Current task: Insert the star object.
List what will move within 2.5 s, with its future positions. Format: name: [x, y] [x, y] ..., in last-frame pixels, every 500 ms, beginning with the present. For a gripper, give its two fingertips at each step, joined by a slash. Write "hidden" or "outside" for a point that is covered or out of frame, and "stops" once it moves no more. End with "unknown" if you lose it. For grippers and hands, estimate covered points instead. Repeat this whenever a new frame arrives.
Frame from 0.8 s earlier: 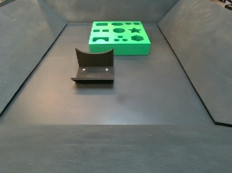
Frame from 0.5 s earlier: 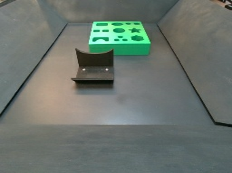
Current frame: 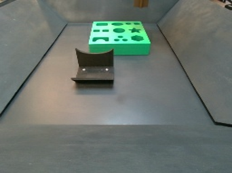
brown star peg: [142, 0] [135, 7] [135, 13] [134, 18] [137, 21] [139, 24]
robot gripper: outside outside outside [129, 18]/[140, 18] [132, 21]/[142, 22] [134, 24]/[145, 25]

